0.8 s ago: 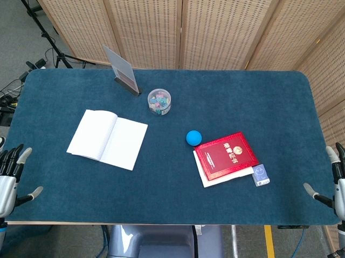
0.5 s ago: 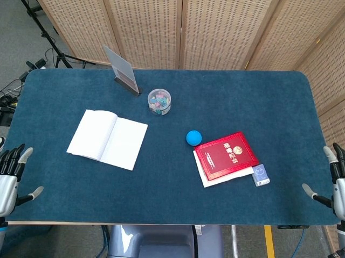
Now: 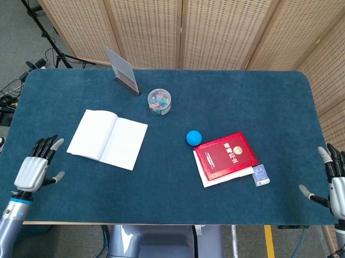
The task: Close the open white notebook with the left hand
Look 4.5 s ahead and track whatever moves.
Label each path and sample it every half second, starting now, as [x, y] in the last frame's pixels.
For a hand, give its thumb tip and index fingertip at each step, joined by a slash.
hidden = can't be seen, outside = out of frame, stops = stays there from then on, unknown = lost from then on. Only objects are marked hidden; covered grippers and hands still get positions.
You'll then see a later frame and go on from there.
white notebook: [108, 139] [108, 139] [108, 139] [108, 139] [108, 138] [108, 137] [113, 136] [127, 141] [126, 144] [126, 144]
left robot hand: [64, 173]/[63, 139] [75, 165]/[77, 136] [82, 160]/[84, 134] [81, 159]/[84, 133] [81, 156]/[84, 133] [81, 153]/[86, 131] [88, 154]/[100, 135] [112, 163]/[128, 154] [111, 164]/[128, 150] [61, 177]/[54, 140]
right robot hand: [300, 185]/[319, 148] [301, 185]/[322, 146] [303, 184]/[325, 145] [304, 184]/[327, 145] [305, 184]/[328, 145] [305, 184]/[328, 145] [306, 184]/[330, 145] [307, 184]/[331, 145] [307, 184]/[330, 145] [304, 186]/[325, 147]

